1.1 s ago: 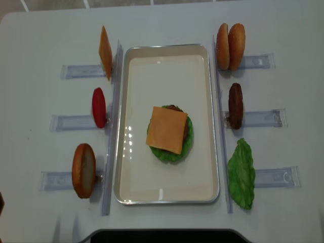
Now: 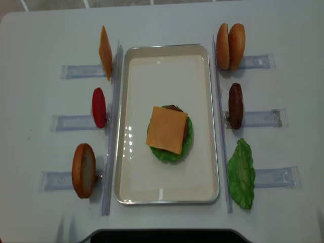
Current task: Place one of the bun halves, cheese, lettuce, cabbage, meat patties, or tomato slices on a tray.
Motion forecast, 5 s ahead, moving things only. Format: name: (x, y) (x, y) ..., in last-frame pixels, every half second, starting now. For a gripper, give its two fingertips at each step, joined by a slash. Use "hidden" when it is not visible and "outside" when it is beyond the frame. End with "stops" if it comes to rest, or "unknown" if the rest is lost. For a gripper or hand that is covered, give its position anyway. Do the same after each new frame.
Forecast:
sesame top bun half: (223, 47) (223, 47) (223, 47) (223, 47) (223, 47) (223, 47) (223, 41) (223, 33) (217, 43) (202, 82) (173, 101)
black robot gripper: outside outside (300, 39)/(314, 37) (269, 26)/(289, 24) (244, 36)/(264, 33) (219, 46)/(239, 41) (212, 41)/(230, 38) (217, 29)/(229, 27) (213, 39)/(223, 37) (197, 79)/(209, 77) (172, 97)/(183, 97)

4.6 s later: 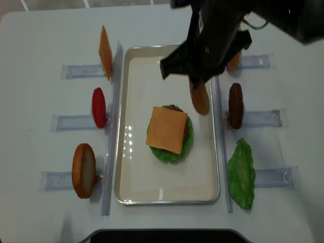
sesame top bun half: (199, 90) (167, 104) (158, 111) (162, 114) (161, 119) (162, 121) stops
black robot gripper: (194, 88)/(206, 85) (166, 99)/(177, 100) (160, 106)/(169, 109) (165, 109)/(172, 113) (165, 115)/(172, 118) (168, 100)/(180, 102) (225, 59)/(241, 59) (308, 35)/(323, 32) outside outside outside

